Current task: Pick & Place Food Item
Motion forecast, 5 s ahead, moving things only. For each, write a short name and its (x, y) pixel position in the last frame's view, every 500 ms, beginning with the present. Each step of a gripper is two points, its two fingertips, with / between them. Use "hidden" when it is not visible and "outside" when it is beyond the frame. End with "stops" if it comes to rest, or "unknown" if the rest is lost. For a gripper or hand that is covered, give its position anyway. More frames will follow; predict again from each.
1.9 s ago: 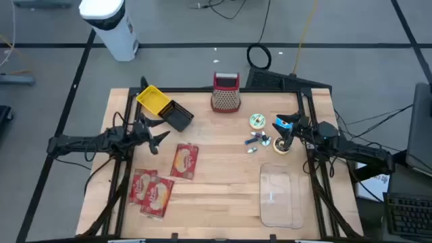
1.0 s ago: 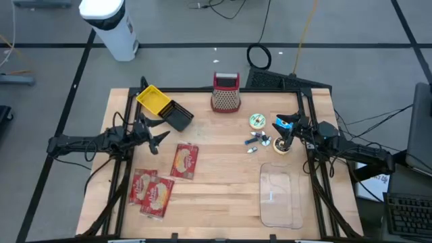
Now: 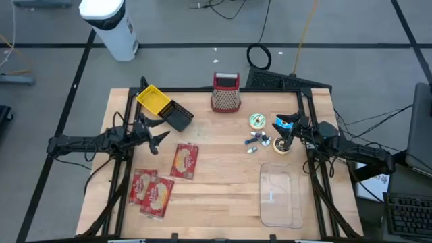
robot's right gripper: (272, 126)/(275, 119) (272, 126)/(275, 119) (272, 126)/(275, 119) (272, 126)/(275, 119) (272, 126)/(275, 119) (272, 126)/(275, 119) (272, 125)/(275, 119) (274, 122)/(275, 118) (277, 115)/(280, 112) (276, 114)/(282, 111) (283, 119)/(292, 117)

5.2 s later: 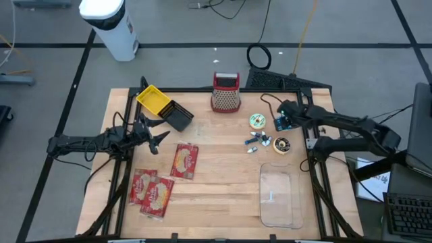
blue frosted donut: (283, 123) (283, 123) (283, 123) (277, 119) (267, 115) (259, 118) (255, 124) (254, 125) (245, 133) (239, 126) (239, 125)
robot's left gripper: (167, 121)/(170, 132) (167, 121)/(170, 132) (167, 121)/(170, 132) (167, 121)/(170, 132) (167, 121)/(170, 132) (166, 121)/(170, 132) (165, 118)/(168, 127) (163, 116)/(166, 122) (178, 119)/(181, 126) (211, 116)/(216, 125) (234, 120)/(238, 131)
robot's right gripper: (285, 121)/(293, 119) (285, 123)/(293, 121) (284, 122)/(290, 121) (280, 116)/(281, 115) (268, 108)/(268, 108) (256, 114)/(257, 113) (253, 119)/(254, 118) (252, 119)/(253, 117) (240, 128)/(240, 126) (238, 120)/(239, 119) (240, 118)/(240, 116)

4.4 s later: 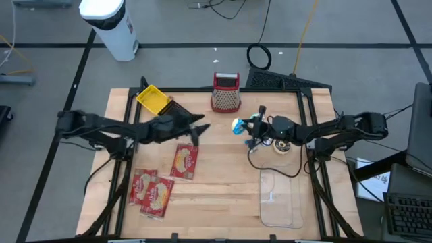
blue frosted donut: (239, 126) (239, 125) (238, 125) (237, 122) (232, 111) (211, 106) (185, 101) (160, 97) (156, 99) (156, 102) (157, 104)
robot's left gripper: (207, 116)/(212, 125) (233, 121)/(237, 131) (233, 116)/(238, 126) (236, 121)/(238, 126) (232, 114)/(232, 114) (199, 100)/(200, 100) (159, 95)/(160, 95) (156, 97)/(157, 97) (157, 101)/(158, 101) (156, 102)/(158, 102) (153, 102)/(161, 103)
robot's right gripper: (238, 121)/(238, 120) (240, 118)/(241, 116) (239, 120)/(239, 119) (238, 121)/(239, 119) (238, 123)/(242, 115) (247, 123)/(252, 111) stops

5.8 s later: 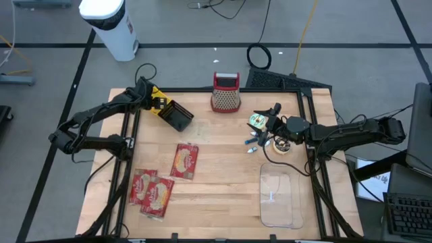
chocolate frosted donut: (281, 145) (281, 145) (281, 145) (281, 145) (281, 145) (281, 144) (263, 136) (254, 129) (250, 124) (245, 118) (243, 116)
robot's left gripper: (153, 102)/(160, 103) (166, 98)/(171, 99) (182, 89)/(185, 93) (188, 93)/(191, 98) (190, 94)/(193, 99) (190, 94)/(193, 99) (191, 97)/(194, 102) (202, 102)/(204, 107) (217, 112)/(219, 118) (228, 110)/(233, 121) (235, 110)/(241, 121)
robot's right gripper: (248, 122)/(253, 111) (249, 124)/(254, 113) (270, 129)/(279, 123) (284, 142)/(294, 138) (284, 145)/(293, 143) (280, 143)/(283, 142) (263, 134)/(264, 133) (245, 127)/(246, 126) (240, 118)/(241, 116) (243, 112)/(243, 110) (242, 114)/(243, 112)

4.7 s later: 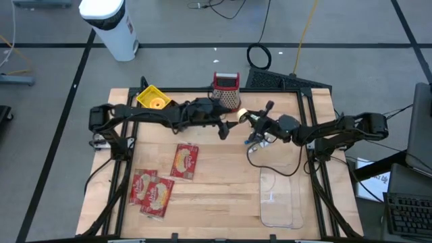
chocolate frosted donut: (244, 116) (243, 116) (242, 116) (226, 111) (201, 103) (175, 96) (162, 93) (158, 94) (154, 96) stops
robot's left gripper: (233, 111)/(239, 122) (236, 110)/(241, 120) (238, 110)/(241, 116) (233, 103)/(233, 104) (203, 94)/(203, 94) (171, 91)/(171, 91) (158, 96)/(159, 96) (157, 98)/(158, 98) (155, 99)/(159, 99) stops
robot's right gripper: (243, 112)/(244, 110) (242, 114)/(243, 112) (242, 114)/(243, 112) (242, 118)/(247, 108) (246, 119)/(252, 107) stops

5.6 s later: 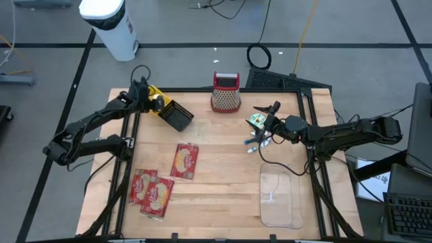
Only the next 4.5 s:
green frosted donut: (257, 121) (257, 121) (257, 121) (257, 121) (257, 121) (257, 121) (257, 121) (255, 120) (249, 120) (244, 121)
robot's left gripper: (155, 104)/(160, 105) (150, 106)/(161, 107) (146, 105)/(157, 105) (163, 93)/(170, 97) (180, 95)/(183, 106) (186, 97)/(190, 107) (191, 100)/(195, 110) (191, 100)/(195, 110) (193, 102)/(197, 111) (209, 113)/(212, 122)
robot's right gripper: (246, 119)/(253, 107) (246, 119)/(253, 107) (246, 119)/(253, 107) (247, 120)/(253, 108) (256, 116)/(265, 109) (257, 119)/(266, 115) (256, 122)/(263, 119) (254, 120)/(257, 118) (252, 112)/(252, 111) (243, 120)/(243, 119)

